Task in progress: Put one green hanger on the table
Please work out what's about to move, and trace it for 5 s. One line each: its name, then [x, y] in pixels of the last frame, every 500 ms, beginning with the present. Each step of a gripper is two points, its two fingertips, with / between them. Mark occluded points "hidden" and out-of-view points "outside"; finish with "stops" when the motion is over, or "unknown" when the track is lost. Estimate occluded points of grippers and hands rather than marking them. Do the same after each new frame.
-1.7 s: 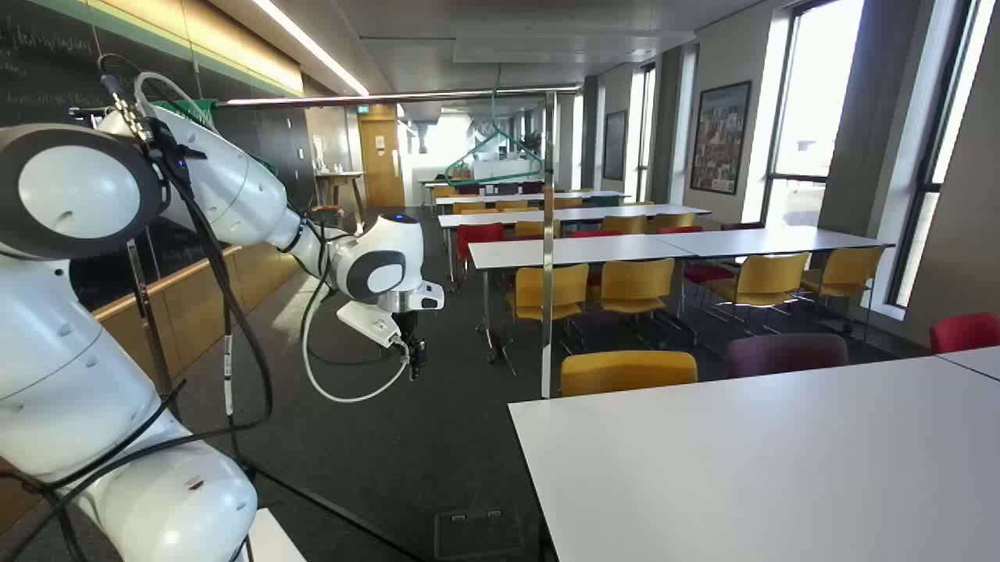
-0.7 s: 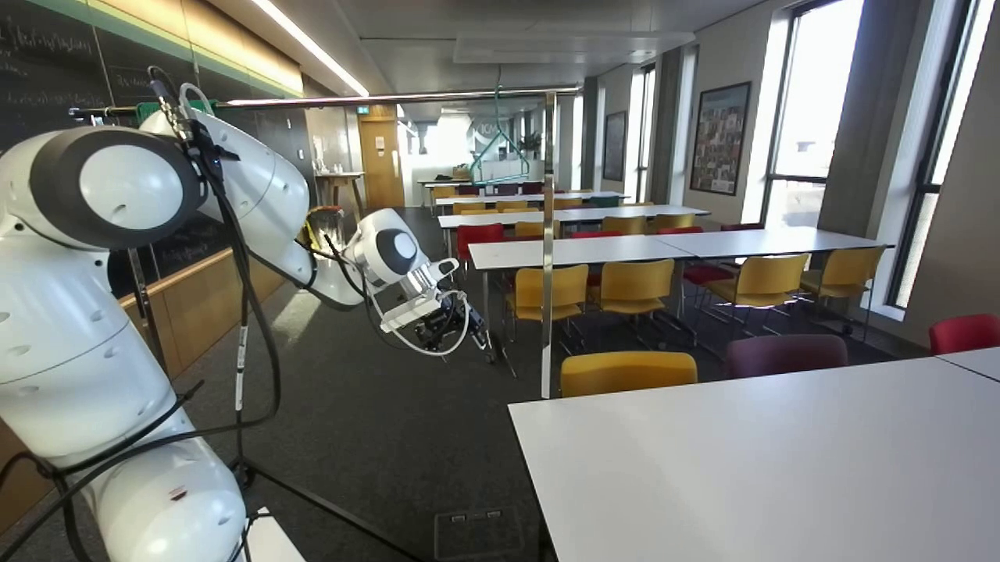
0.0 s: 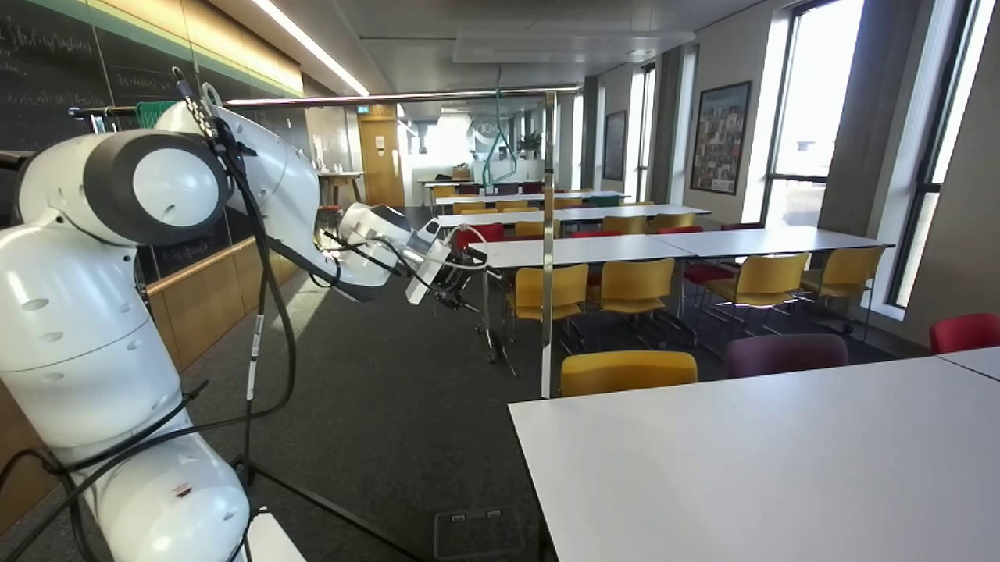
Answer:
gripper: [500, 278]/[480, 308] [500, 275]/[481, 305] [512, 238]/[506, 276] [501, 198]/[511, 233] [485, 178]/[501, 210] [493, 187]/[503, 218] [495, 169]/[507, 200] [498, 158]/[509, 189] [497, 165]/[507, 196] [503, 172]/[508, 191] [506, 178]/[507, 180]

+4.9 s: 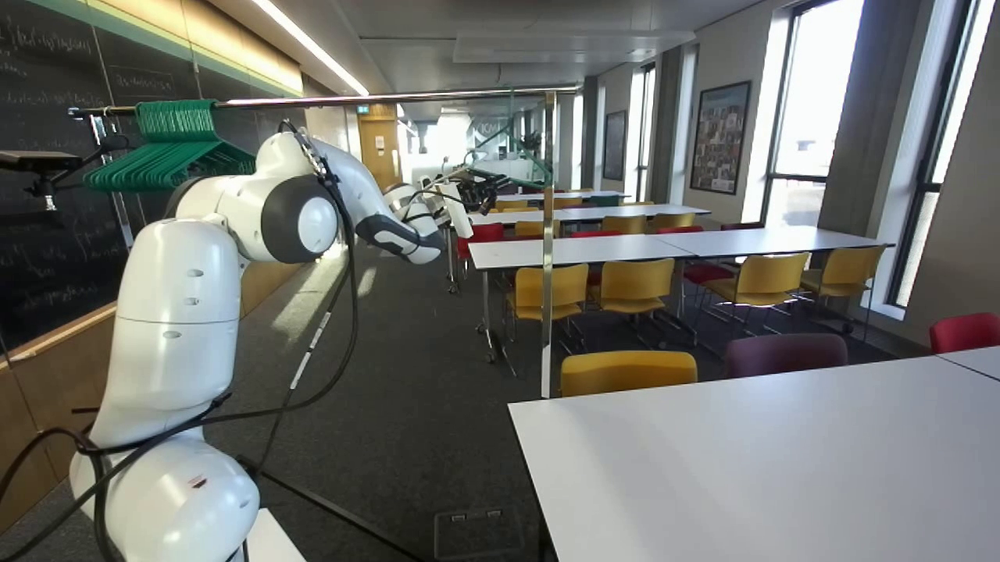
green plastic hanger: [508, 145] [507, 145] [507, 144] [506, 144] [506, 144] [504, 143] [494, 134] [486, 144] [480, 169] [484, 215] [484, 264]
gripper: [506, 177]/[507, 181] [506, 176]/[508, 182] [501, 168]/[508, 192] [501, 166]/[509, 192] [507, 174]/[509, 182] [505, 176]/[506, 180] [499, 166]/[500, 170] [478, 156]/[479, 160] [468, 210]/[468, 213] [462, 244]/[461, 247] [460, 279]/[458, 282]

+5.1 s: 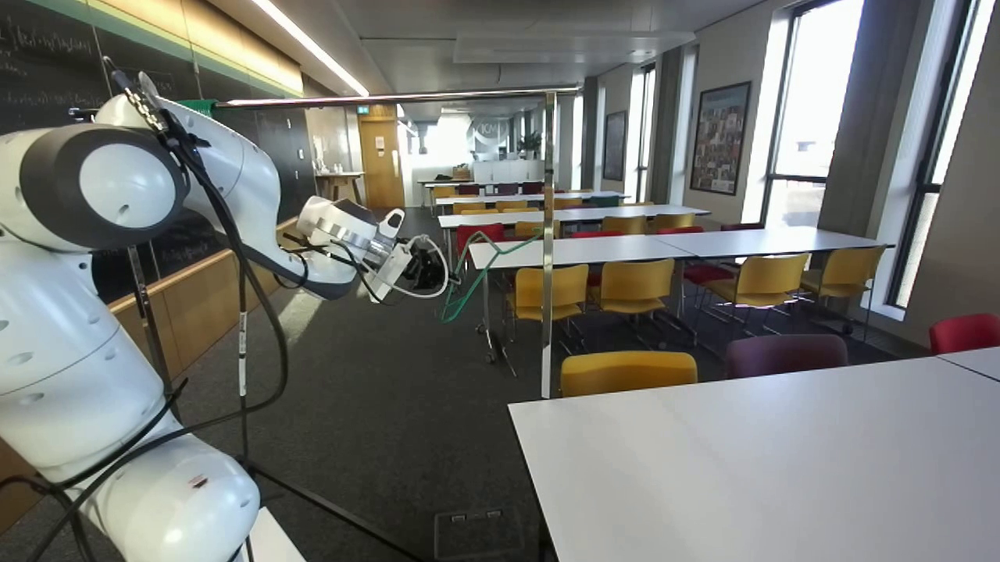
green plastic hanger: [484, 270] [493, 298] [528, 325] [564, 352] [593, 376] [604, 394] [615, 411] [623, 428] [626, 445] [629, 461] [633, 478]
gripper: [460, 281]/[457, 284] [470, 305]/[468, 307] [495, 340]/[493, 341] [538, 359]/[536, 359] [555, 371]/[553, 371] [572, 389]/[570, 388] [585, 418]/[582, 417] [587, 417]/[585, 416] [584, 428]/[581, 427] [597, 448]/[594, 447] [603, 467]/[600, 466]

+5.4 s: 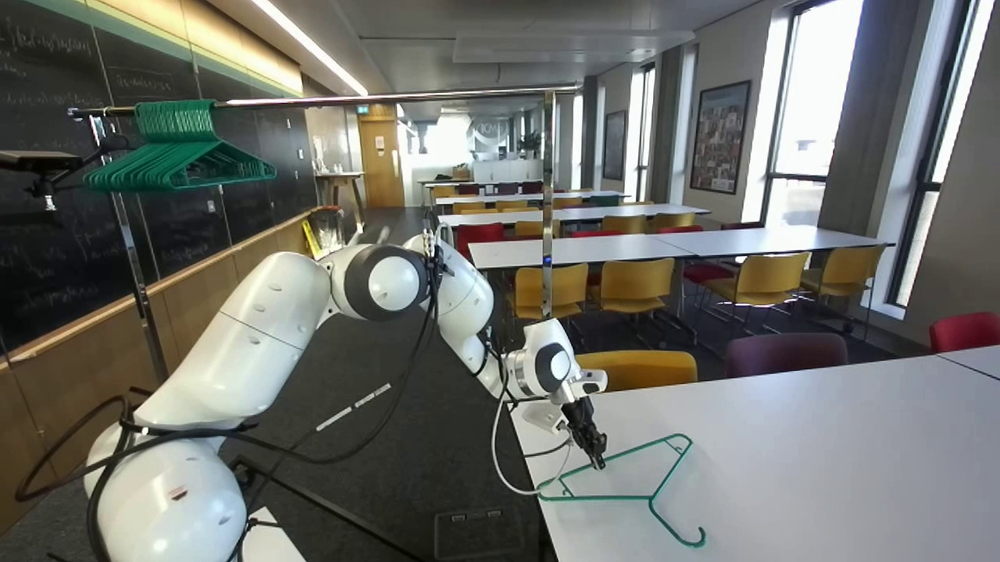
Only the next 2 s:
gripper: [602, 468]/[600, 467] [607, 469]/[591, 460] [603, 453]/[577, 441] [543, 426]/[514, 417] [496, 425]/[464, 418]

